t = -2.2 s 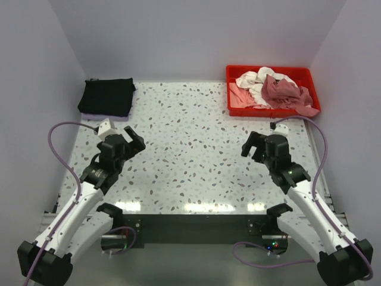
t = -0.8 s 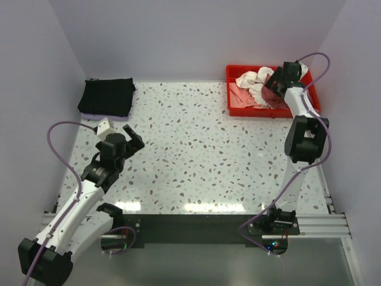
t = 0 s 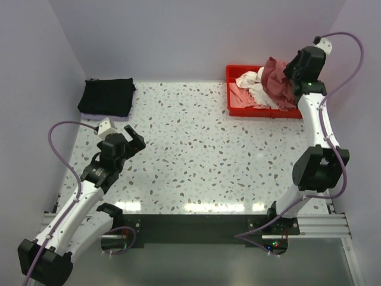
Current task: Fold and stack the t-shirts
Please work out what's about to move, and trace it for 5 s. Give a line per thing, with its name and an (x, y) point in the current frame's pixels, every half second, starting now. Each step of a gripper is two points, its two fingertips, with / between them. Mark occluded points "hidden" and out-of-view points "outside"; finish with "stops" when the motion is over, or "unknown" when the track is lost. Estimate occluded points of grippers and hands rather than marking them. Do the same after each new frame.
dusty red t-shirt: (281, 85) (242, 92) (197, 119) (186, 141) (185, 140) (185, 138) (185, 137) (179, 134) (172, 135) (170, 136) (168, 134)
robot's left gripper: (124, 148)/(142, 137) (124, 150)/(141, 140) (124, 155)/(141, 144) (134, 167)/(150, 157) (157, 180)/(173, 174) (168, 176)/(186, 173) (176, 173)/(176, 173) (137, 157)/(137, 157) (112, 145)/(112, 145) (114, 145)/(114, 145) (110, 138)/(110, 138)
robot's right gripper: (288, 65)/(290, 66) (248, 51)/(249, 52) (192, 94)/(193, 94) (177, 110)/(182, 110) (189, 112)/(209, 114) (227, 135)/(248, 139) (230, 136)/(252, 140) (226, 142)/(247, 144) (211, 150)/(229, 147) (201, 143)/(213, 133) (208, 126)/(208, 126)

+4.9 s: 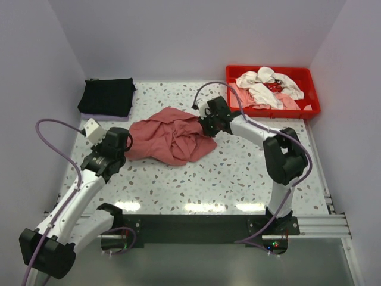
dusty red t-shirt: (170, 136) (160, 126) (149, 123) (162, 159) (180, 166) (187, 162) (189, 160) (189, 161) (186, 163) (185, 162) (181, 164)
robot's left gripper: (113, 145)/(113, 144) (79, 112)/(80, 112) outside outside (97, 117)/(111, 108) (104, 130)/(123, 117) (135, 121)/(153, 113) (142, 131)/(159, 125) (131, 171)/(149, 160) (140, 184)/(158, 174) (137, 143)/(156, 135)
robot's right gripper: (205, 133)/(205, 133) (231, 81)/(231, 81) (316, 56)/(316, 56) (335, 58)/(335, 58) (227, 99)/(247, 92) (228, 115)/(249, 111) (215, 164)/(233, 163) (218, 168)/(237, 169) (214, 157)/(233, 157) (206, 143)/(224, 142) (212, 160)/(231, 160)

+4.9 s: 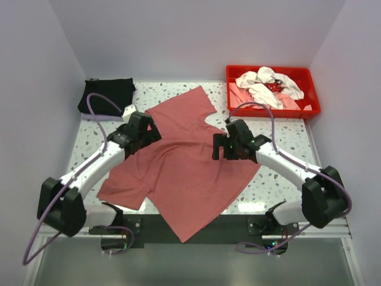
dusty red t-shirt: (181, 164) (181, 164) (186, 161) (187, 160) (186, 161) (186, 161) (185, 160) (178, 155) (177, 155) (179, 154) (184, 153)
robot's left gripper: (138, 144)/(157, 135) (133, 151)/(151, 143) (129, 158)/(147, 150) (127, 171)/(144, 160) (131, 154)/(149, 143) (151, 125)/(168, 119) (148, 120)/(165, 115) (141, 114)/(158, 109) (132, 117)/(150, 110) (127, 159)/(145, 150) (134, 161)/(151, 152)
robot's right gripper: (212, 157)/(232, 157) (211, 183)/(230, 183) (227, 166)/(246, 168) (235, 150)/(253, 153) (235, 141)/(253, 144) (235, 142)/(253, 145) (236, 138)/(254, 140) (234, 136)/(252, 137) (218, 166)/(236, 164) (221, 178)/(240, 177) (230, 167)/(249, 168)

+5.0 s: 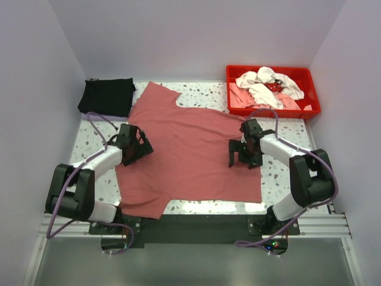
robot's left gripper: (134, 160)/(151, 151) (139, 153)/(156, 144) (141, 161)/(160, 153) (145, 207)/(166, 200) (144, 210)/(156, 206) (151, 208)/(151, 208) (153, 206)/(153, 206) (153, 204)/(153, 204) (153, 201)/(153, 201) (153, 202)/(153, 202) (150, 207)/(150, 207)
robot's right gripper: (230, 166)/(249, 167) (236, 159)/(255, 162) (236, 150)/(254, 153) (234, 151)/(252, 154) (234, 151)/(252, 154) (236, 153)/(254, 156) (245, 175)/(264, 185) (248, 185)/(263, 199) (252, 186)/(256, 190) (256, 192)/(257, 193) (258, 194)/(258, 194)

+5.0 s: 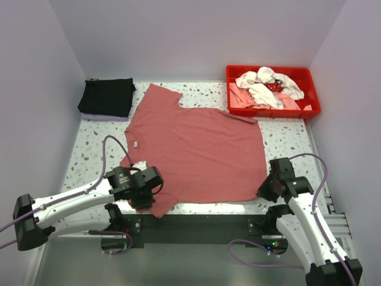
dusty red t-shirt: (189, 152) (190, 146) (189, 141) stops
robot's left gripper: (150, 206)/(150, 206) (153, 178)/(153, 178) (154, 160)/(154, 160) (154, 152)/(155, 152) (142, 142)/(161, 135) (141, 159)/(159, 152) (145, 157)/(154, 153) (142, 159)/(148, 156) (144, 156)/(145, 156) (143, 141)/(143, 141) (145, 131)/(145, 131)
robot's right gripper: (258, 194)/(258, 194) (256, 179)/(257, 179) (255, 163)/(255, 163) (253, 155)/(254, 156) (246, 142)/(264, 151) (228, 150)/(246, 153) (228, 153)/(247, 155) (229, 154)/(248, 156) (231, 154)/(250, 156) (227, 157)/(245, 156) (199, 161)/(216, 153)

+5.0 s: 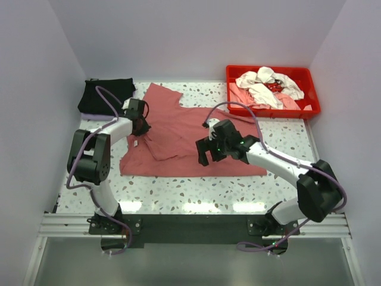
dusty red t-shirt: (189, 138) (189, 137) (189, 137) (189, 137) (189, 137) (187, 138) (185, 139) (185, 139) (185, 144) (185, 155) (184, 162)
robot's left gripper: (145, 131)/(145, 131) (134, 134)/(150, 125) (114, 151)/(127, 136) (127, 164)/(139, 150) (125, 163)/(137, 149) (122, 165)/(134, 151) (114, 161)/(128, 146) (135, 154)/(150, 142) (134, 164)/(149, 152) (131, 179)/(145, 165) (130, 187)/(143, 172)
robot's right gripper: (199, 161)/(216, 153) (159, 164)/(172, 150) (153, 160)/(158, 154) (156, 156)/(157, 155) (159, 149)/(159, 148) (167, 139)/(173, 136) (175, 132)/(194, 125) (219, 155)/(239, 153) (221, 165)/(241, 165) (224, 180)/(244, 182) (228, 186)/(249, 188)

